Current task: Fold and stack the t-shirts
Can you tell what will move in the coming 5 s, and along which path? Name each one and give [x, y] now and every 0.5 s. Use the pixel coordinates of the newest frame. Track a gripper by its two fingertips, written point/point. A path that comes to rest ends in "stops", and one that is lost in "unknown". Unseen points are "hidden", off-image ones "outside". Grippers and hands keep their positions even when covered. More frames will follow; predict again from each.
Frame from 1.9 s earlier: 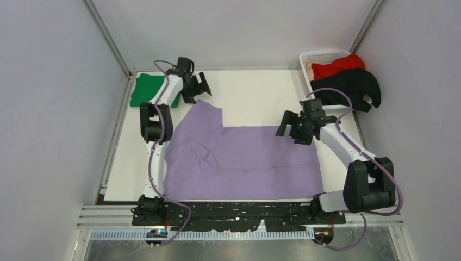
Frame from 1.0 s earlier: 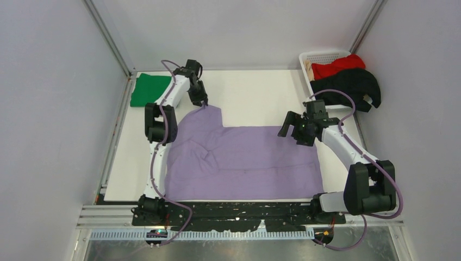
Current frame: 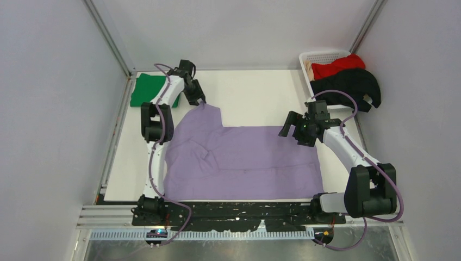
purple t-shirt: [241, 158] [241, 158] [241, 158] [241, 158] [241, 158] [241, 159] [241, 159] [241, 160] [241, 164] [243, 169] [242, 173]
robot's left gripper: [200, 105]/[206, 102] [199, 104]/[205, 101] [202, 103]/[204, 102] [203, 104]/[203, 104] [204, 101]/[204, 101] [206, 105]/[207, 105] [206, 108]/[206, 108] [206, 113]/[207, 113] [197, 132]/[198, 132] [190, 149]/[190, 149] [179, 160]/[180, 160]
robot's right gripper: [280, 135]/[297, 142] [280, 136]/[297, 144] [280, 135]/[298, 143] [287, 125]/[306, 133] [295, 115]/[312, 121] [301, 123]/[313, 127] [305, 127]/[309, 129] [307, 126]/[308, 126] [309, 133]/[309, 133] [312, 137]/[313, 137] [314, 143]/[315, 143]

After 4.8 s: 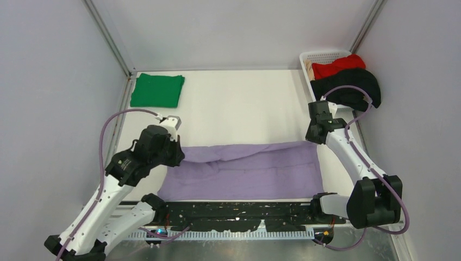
robot's left gripper: [183, 155]/[184, 155] [178, 165]/[178, 165] [179, 174]/[179, 174] [176, 194]/[186, 194] [183, 177]/[203, 174] [195, 172]/[214, 170] [209, 182]/[228, 185] [186, 166]/[207, 163] [169, 173]/[180, 164] [175, 168]/[180, 164] [174, 163]/[175, 162]
robot's right gripper: [313, 140]/[314, 140] [314, 149]/[316, 150] [310, 157]/[331, 165] [308, 148]/[330, 156] [303, 145]/[325, 153] [301, 144]/[322, 151] [301, 144]/[322, 152] [292, 144]/[313, 150] [237, 169]/[248, 158] [205, 179]/[210, 167] [209, 186]/[212, 176]

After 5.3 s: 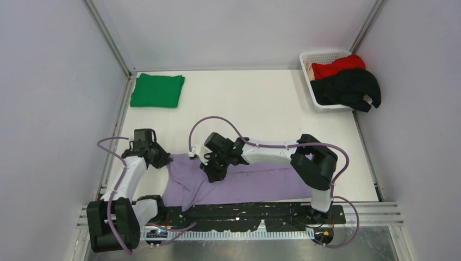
purple t-shirt: [243, 177] [240, 175] [238, 170] [237, 170] [236, 169] [235, 166] [234, 166] [238, 164] [244, 159] [244, 144] [241, 144]
robot's left gripper: [170, 160]/[171, 160] [171, 151]/[171, 150] [173, 143]/[174, 143] [174, 142]/[175, 141] [174, 139]/[174, 139] [173, 135]/[174, 135] [162, 136]/[175, 122] [185, 160]/[203, 150] [202, 140]/[216, 127] [234, 100]/[242, 84] [233, 93]/[239, 77]
robot's right gripper: [211, 182]/[211, 181] [217, 185]/[217, 185] [217, 185]/[218, 176] [200, 176]/[203, 164] [205, 174]/[206, 173] [213, 184]/[214, 177] [217, 181]/[223, 162] [259, 143]/[277, 141] [256, 153]/[273, 152] [228, 172]/[240, 164] [240, 159]/[256, 152]

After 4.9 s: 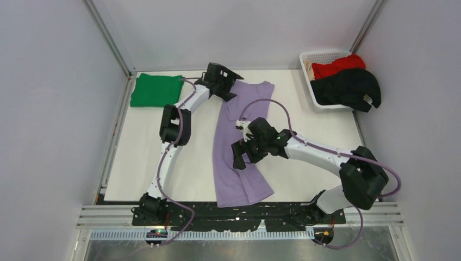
purple t-shirt: [241, 144] [241, 143] [241, 143] [243, 138] [244, 135] [244, 135] [243, 135] [242, 135] [240, 122] [242, 114] [242, 110]
robot's left gripper: [235, 94]/[242, 79] [235, 86]/[244, 71] [204, 81]/[219, 79] [202, 142]/[217, 139] [210, 179]/[226, 179] [219, 193]/[225, 193] [221, 194]/[222, 194] [222, 195]/[222, 195] [228, 161]/[228, 161] [224, 130]/[224, 130] [225, 118]/[225, 118]
robot's right gripper: [235, 167]/[249, 159] [242, 138]/[259, 135] [238, 131]/[255, 129] [238, 111]/[254, 114] [247, 116]/[264, 119] [264, 166]/[281, 167] [266, 194]/[277, 192] [267, 195]/[268, 195] [252, 159]/[254, 158] [258, 124]/[260, 125] [260, 114]/[261, 114]

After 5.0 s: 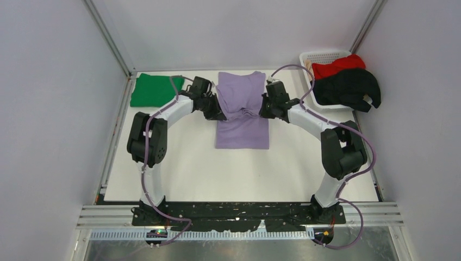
purple t-shirt: [242, 110] [242, 110] [242, 110] [242, 110] [241, 110] [241, 110] [238, 120] [233, 137] [231, 136] [232, 132] [231, 130]
robot's left gripper: [225, 119]/[225, 118] [216, 117]/[225, 113] [209, 123]/[224, 116] [206, 155]/[222, 148] [213, 151]/[223, 148] [216, 148]/[223, 146] [217, 150]/[218, 149] [207, 173]/[207, 173] [201, 143]/[201, 143] [204, 120]/[204, 119] [209, 110]/[209, 109]
robot's right gripper: [260, 114]/[262, 114] [255, 110]/[263, 111] [255, 113]/[272, 115] [260, 143]/[277, 145] [263, 147]/[267, 147] [264, 146]/[265, 146] [264, 149]/[265, 149] [260, 173]/[260, 172] [261, 143]/[262, 142] [263, 121]/[264, 121] [260, 113]/[261, 113]

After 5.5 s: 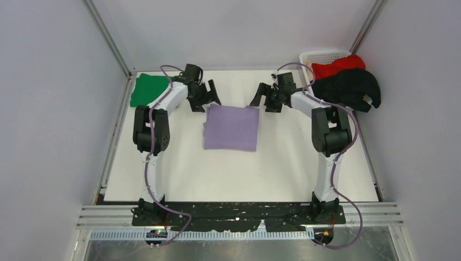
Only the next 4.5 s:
purple t-shirt: [231, 128] [231, 128] [231, 128] [232, 126] [221, 119] [199, 106] [176, 90] [167, 82] [163, 83] [159, 87]
robot's left gripper: [205, 111]/[220, 103] [211, 113]/[226, 106] [201, 124]/[219, 120] [215, 125]/[221, 123] [208, 112]/[209, 112] [181, 88]/[182, 88] [166, 72]/[167, 72] [164, 63]/[164, 64] [157, 63]/[158, 64] [141, 72]/[157, 77]
robot's right gripper: [251, 105]/[265, 110] [251, 109]/[265, 113] [259, 116]/[274, 117] [265, 119]/[281, 119] [273, 119]/[291, 119] [280, 119]/[300, 119] stops

